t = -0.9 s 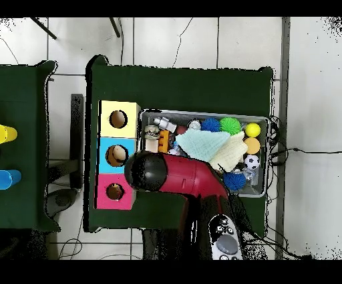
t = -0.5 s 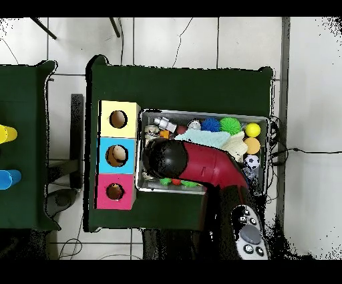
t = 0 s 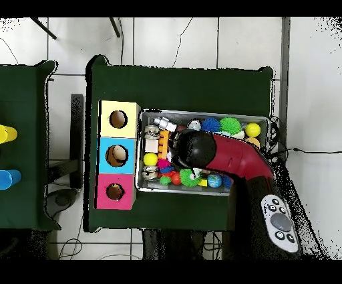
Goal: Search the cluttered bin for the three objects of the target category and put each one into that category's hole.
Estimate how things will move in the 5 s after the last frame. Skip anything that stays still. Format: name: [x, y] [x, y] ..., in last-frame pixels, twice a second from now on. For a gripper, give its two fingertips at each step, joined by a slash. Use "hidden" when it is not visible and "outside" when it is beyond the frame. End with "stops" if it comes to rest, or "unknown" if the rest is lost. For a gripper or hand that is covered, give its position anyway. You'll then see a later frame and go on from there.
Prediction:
gripper: [183, 140]/[194, 143] [195, 137]/[205, 139] [203, 132]/[214, 134] [211, 127]/[221, 129] [216, 123]/[226, 126] [217, 123]/[228, 125] [218, 120]/[229, 120] [221, 117]/[232, 118] [228, 115]/[239, 114] [242, 110]/[242, 110] [242, 110]/[242, 110]

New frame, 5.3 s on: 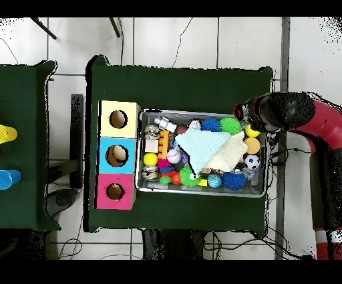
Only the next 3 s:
gripper: [242, 110]/[242, 110] [234, 107]/[234, 107] [217, 106]/[217, 106] [216, 108]/[216, 108] [229, 112]/[229, 112] [244, 117]/[244, 117] [254, 132]/[254, 132]

